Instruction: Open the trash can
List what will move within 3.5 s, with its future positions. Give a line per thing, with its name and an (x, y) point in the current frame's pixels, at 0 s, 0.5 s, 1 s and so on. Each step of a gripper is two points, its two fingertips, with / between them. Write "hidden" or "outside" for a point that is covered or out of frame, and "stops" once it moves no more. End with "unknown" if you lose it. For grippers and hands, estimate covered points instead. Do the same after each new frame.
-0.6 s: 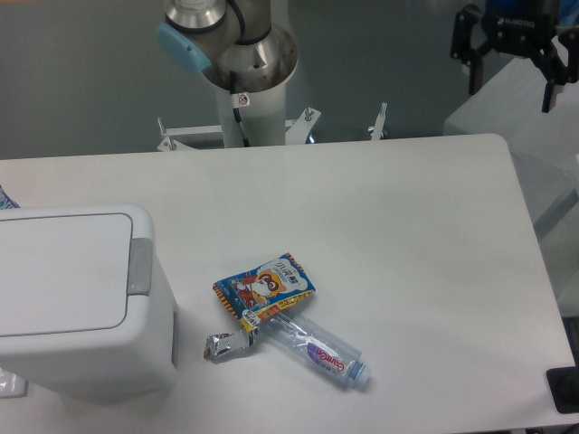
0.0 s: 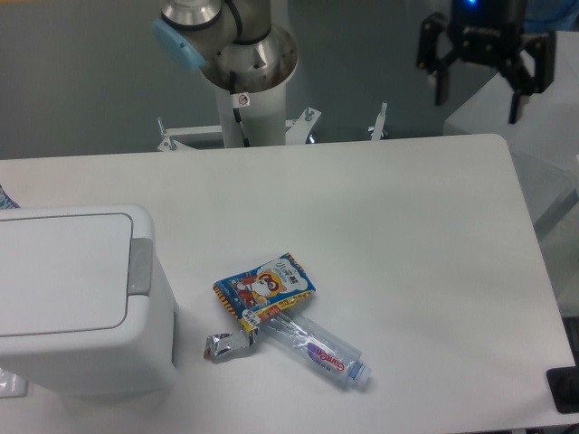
gripper: (497, 137)/(428, 121) (424, 183)/(348, 174) (330, 230)/(253, 225) (247, 279)/(170, 284) (233, 284)/(161, 295) (222, 285)/(151, 295) (219, 286)/(149, 296) (216, 289)/(146, 298)

